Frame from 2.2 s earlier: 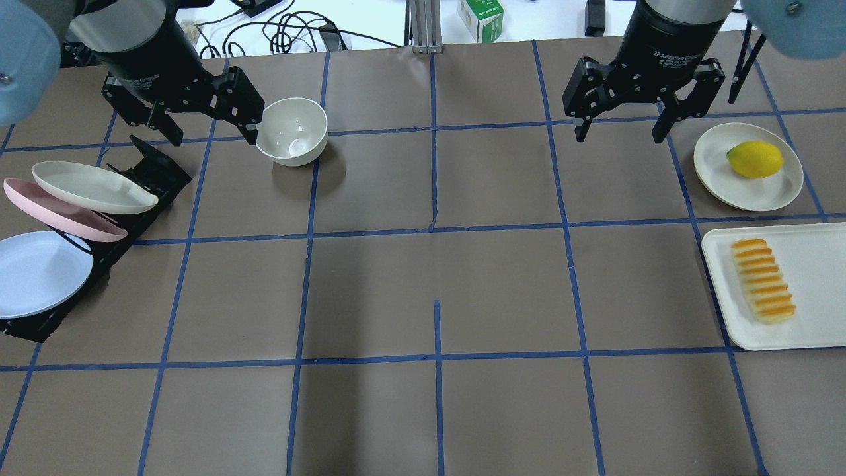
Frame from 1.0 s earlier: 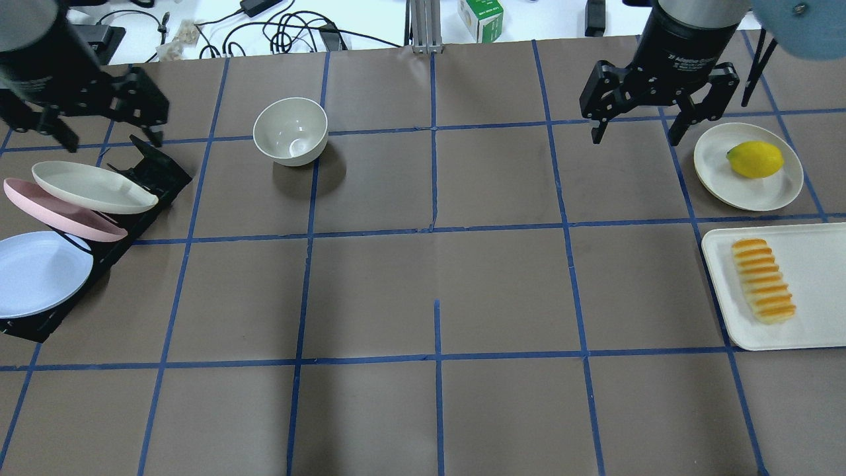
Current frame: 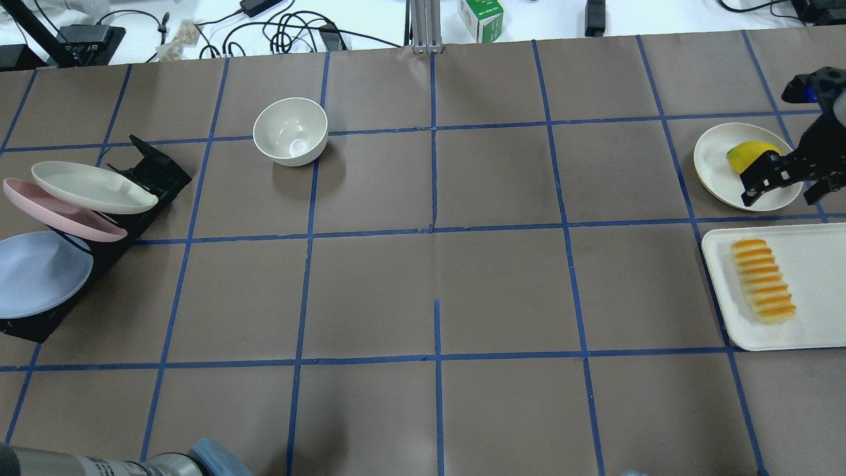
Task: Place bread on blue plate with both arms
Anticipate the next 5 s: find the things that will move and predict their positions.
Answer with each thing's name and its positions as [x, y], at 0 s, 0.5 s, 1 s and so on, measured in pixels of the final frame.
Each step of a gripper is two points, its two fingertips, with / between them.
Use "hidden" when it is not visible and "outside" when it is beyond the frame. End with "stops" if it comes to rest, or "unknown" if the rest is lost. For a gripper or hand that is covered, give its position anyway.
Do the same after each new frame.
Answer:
striped bread loaf: [763, 279] [763, 279] [763, 279] [763, 280] [768, 272] [778, 248] [787, 224] [760, 192] [710, 182] [669, 179] [658, 181]
blue plate: [29, 274] [29, 274] [29, 274] [29, 274] [27, 275] [22, 278] [16, 282] [3, 282] [59, 271] [144, 250] [297, 216]
robot's left gripper: outside outside outside outside outside outside outside outside outside [70, 262]/[70, 262] [248, 216]/[248, 216]
robot's right gripper: [745, 200]/[804, 200] [737, 239]/[790, 237] [734, 256]/[783, 254] [730, 267]/[777, 265] [741, 271]/[768, 269] [765, 260]/[773, 260] [779, 214]/[788, 214] [746, 174]/[754, 174] [686, 160]/[694, 160] [659, 159]/[666, 160] [652, 162]/[660, 163]

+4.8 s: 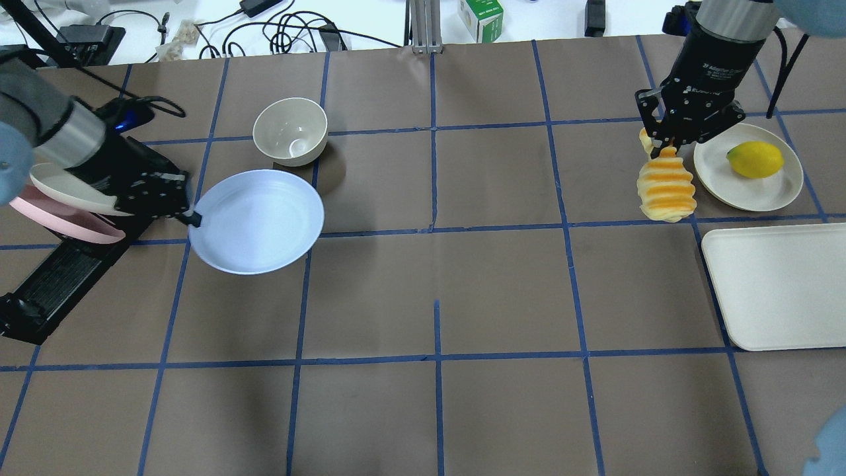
striped bread loaf: [665, 180] [646, 182] [590, 192] [531, 203] [471, 212] [440, 227] [431, 232] stops
blue plate: [256, 221] [374, 206] [404, 213] [424, 222] [436, 227] stops
robot's left gripper: [194, 226]/[194, 226] [325, 215]/[325, 215] [384, 232]/[384, 232] [363, 226]/[387, 218] [253, 177]/[309, 175] [207, 139]/[273, 139] [180, 141]/[249, 145] [188, 136]/[256, 140] [195, 147]/[262, 150] stops
robot's right gripper: [655, 161]/[662, 162] [640, 164]/[647, 165] [577, 166]/[584, 168] [516, 179]/[522, 180] [468, 189]/[474, 189] [434, 208]/[440, 208] [426, 220]/[433, 220] [412, 214]/[454, 215] [432, 188]/[481, 189] [521, 147]/[579, 152] [583, 140]/[650, 149]

